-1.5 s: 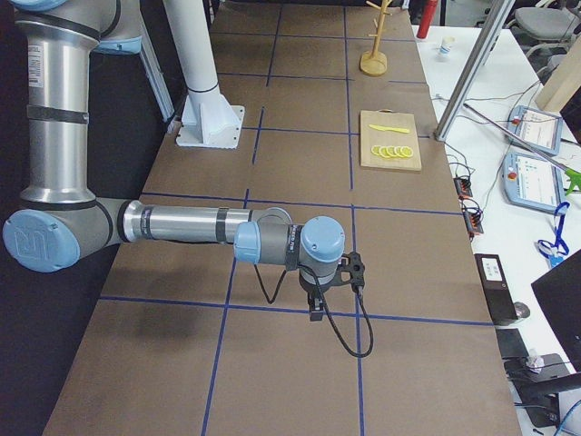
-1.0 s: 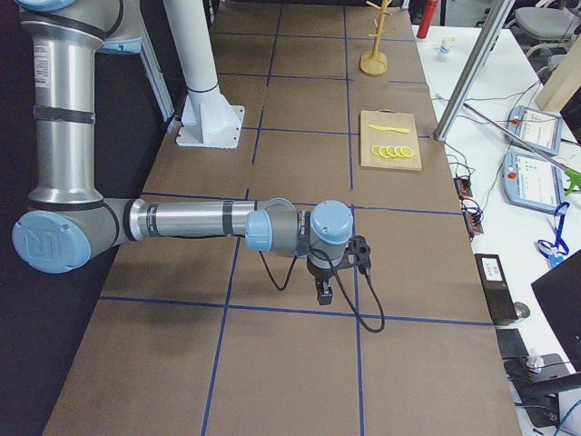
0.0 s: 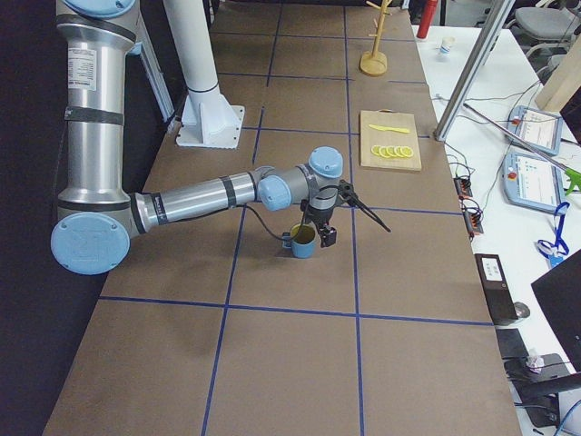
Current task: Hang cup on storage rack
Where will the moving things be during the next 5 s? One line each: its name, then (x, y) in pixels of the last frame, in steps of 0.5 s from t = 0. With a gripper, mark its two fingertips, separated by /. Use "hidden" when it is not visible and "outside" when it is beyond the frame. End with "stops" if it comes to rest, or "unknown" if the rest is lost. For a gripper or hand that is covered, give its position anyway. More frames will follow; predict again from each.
blue cup with yellow interior: (302, 242) (302, 242) (302, 242) (305, 232) (311, 213) (317, 193) (316, 170) (311, 146) (307, 122) stops
robot's right gripper: (309, 224)/(324, 245) (307, 237)/(322, 258) (301, 237)/(315, 257) (303, 244)/(310, 255) (307, 245)/(308, 246) (317, 210)/(318, 211) (313, 161)/(313, 162) (308, 125)/(308, 126) (303, 121)/(303, 122) (304, 122)/(302, 126) (314, 106)/(306, 119)

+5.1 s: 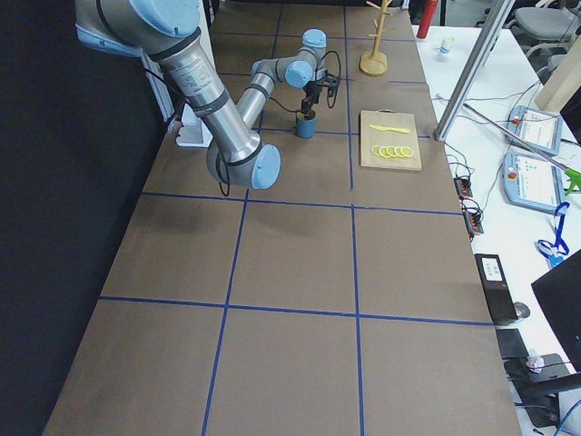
blue cup with yellow interior: (306, 124) (306, 124) (306, 124) (306, 124) (306, 124) (306, 124) (306, 124) (306, 124) (305, 125) (304, 126) (316, 113)
robot's left gripper: outside outside outside outside outside/(331, 2) (337, 25)/(323, 26) (332, 63)/(317, 67) (310, 102)/(293, 108) (305, 116)/(289, 122) (307, 120)/(293, 125) (304, 122)/(300, 123)
robot's right gripper: (315, 105)/(307, 119) (331, 115)/(325, 131) (349, 159)/(349, 180) (335, 219)/(341, 245) (299, 267)/(306, 297) (295, 272)/(300, 303) stops

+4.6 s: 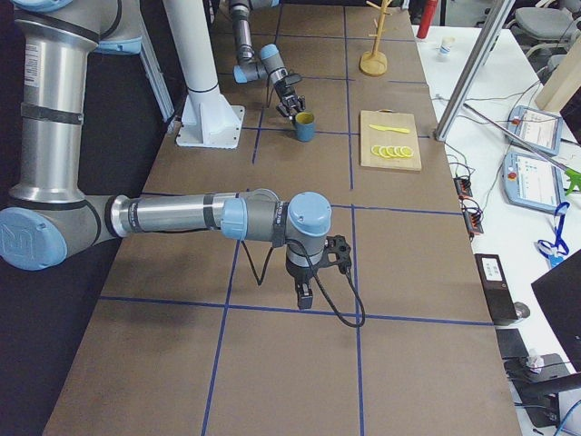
blue cup with yellow interior: (304, 126) (321, 108) (337, 90) (353, 72) (374, 45) (395, 16) (396, 11) (397, 8) (392, 11) (389, 14) (387, 16)
robot's left gripper: (306, 122)/(296, 126) (304, 120)/(300, 121) (311, 105)/(309, 105) (343, 75)/(344, 72) (375, 39)/(377, 34) (388, 15)/(390, 10) (392, 8)/(394, 3) (390, 9)/(392, 4) (385, 11)/(387, 6) (382, 14)/(384, 10) (381, 16)/(383, 12)

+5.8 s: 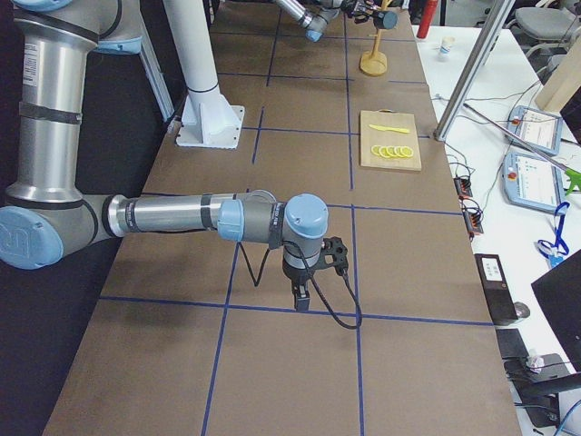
robot's left gripper: (380, 20)/(382, 16) (379, 20)/(381, 16) (378, 22)/(381, 14) (371, 23)/(379, 4) (357, 12)/outside (341, 15)/outside (338, 25)/(334, 18) (349, 19)/(341, 24) outside/(349, 12) outside outside

